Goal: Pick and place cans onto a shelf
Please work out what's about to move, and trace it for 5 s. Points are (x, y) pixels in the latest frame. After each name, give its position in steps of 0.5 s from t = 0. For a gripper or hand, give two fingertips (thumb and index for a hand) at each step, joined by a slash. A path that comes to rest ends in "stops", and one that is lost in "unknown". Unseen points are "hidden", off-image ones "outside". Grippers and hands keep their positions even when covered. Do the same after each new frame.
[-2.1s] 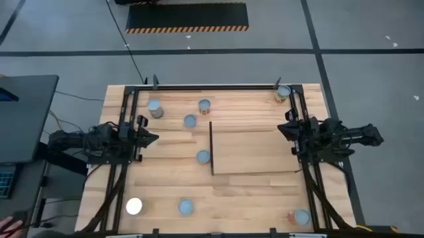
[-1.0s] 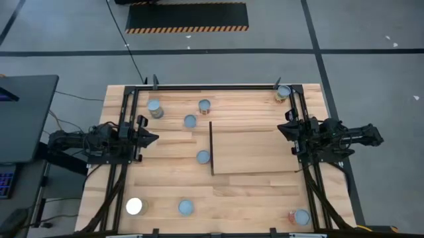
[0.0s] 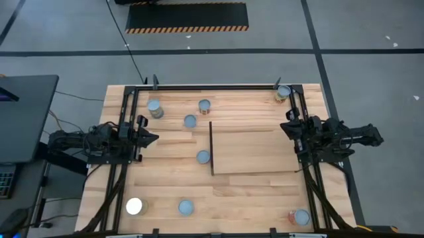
robot's right gripper: (280, 125)/(280, 123) (282, 121)/(282, 120) (260, 147)/(260, 145) (263, 192)/(262, 187) (294, 224)/(293, 205) (304, 230)/(305, 209) (302, 227)/(302, 206) (305, 221)/(299, 206) (277, 192)/(264, 188) (268, 151)/(255, 146) (271, 135)/(258, 131)

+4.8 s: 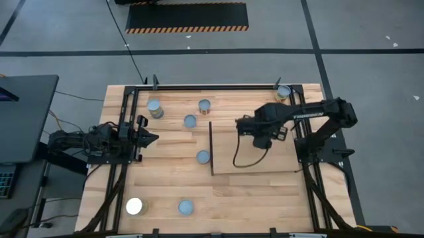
red and white labelled can: hidden (258, 139) (245, 141) (228, 139) (229, 141) (238, 141) (244, 139) stops
robot's right gripper: (268, 133)/(255, 129) (266, 138)/(253, 135) (254, 141)/(242, 138) (235, 140)/(224, 135) (239, 143)/(228, 137) (252, 142)/(240, 136) (257, 140)/(245, 134) (252, 138)/(240, 132) (249, 139)/(237, 134) stops

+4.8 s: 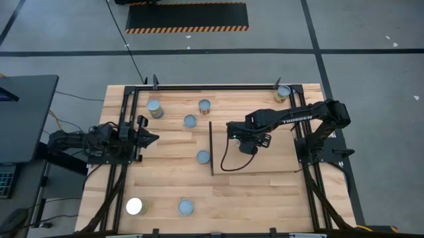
robot's right gripper: (251, 141)/(237, 136) (262, 144)/(253, 132) (255, 145)/(257, 135) (252, 141)/(255, 131) (266, 109)/(274, 100) (266, 85)/(281, 87) (277, 86)/(290, 93) (279, 86)/(291, 93) (277, 87)/(289, 94) (276, 87)/(288, 93) (275, 86)/(285, 90)

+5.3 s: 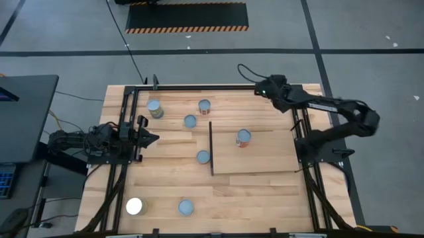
yellow and green labelled can: hidden (248, 116) (249, 144) (247, 157) (244, 159) stops
robot's right gripper: (265, 83)/(277, 83) (241, 120)/(253, 116) (245, 151)/(258, 149) (241, 157)/(254, 155) (238, 159)/(252, 156) (238, 158)/(252, 156) (237, 158)/(251, 156) (237, 159)/(251, 156) (236, 157)/(251, 153) (236, 149)/(251, 144) (239, 172)/(247, 155)

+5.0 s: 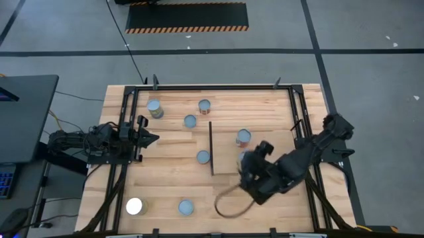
hand on the right: outside outside outside outside outside outside outside outside outside (221, 237)/(223, 223) (224, 229)/(225, 215)
robot's right gripper: (239, 172)/(247, 155) (244, 171)/(256, 162) (242, 165)/(254, 157) (240, 162)/(254, 155) (239, 161)/(252, 154) (237, 159)/(250, 152) (229, 140)/(240, 127) (200, 100)/(210, 87) (188, 90)/(196, 78) (191, 97)/(198, 83) (200, 105)/(203, 91)

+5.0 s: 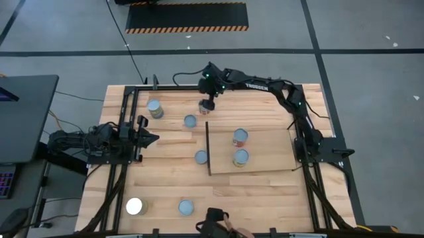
brown labelled can: (204, 106) (204, 110) (203, 111) (203, 110) hidden hidden (267, 138) (266, 140) (262, 140) stops
hand on the right: (224, 229)/(225, 215) (222, 230)/(224, 220) (217, 232)/(221, 223) (217, 232)/(221, 223) outside outside outside outside outside outside outside
robot's right gripper: (200, 105)/(203, 91) (202, 112)/(203, 100) (200, 116)/(201, 103) (200, 116)/(201, 103) (202, 109)/(204, 99) (221, 102)/(230, 93) (255, 132)/(266, 125) (260, 138)/(272, 133) (253, 137)/(265, 134) (252, 135)/(265, 132) (250, 138)/(264, 135)

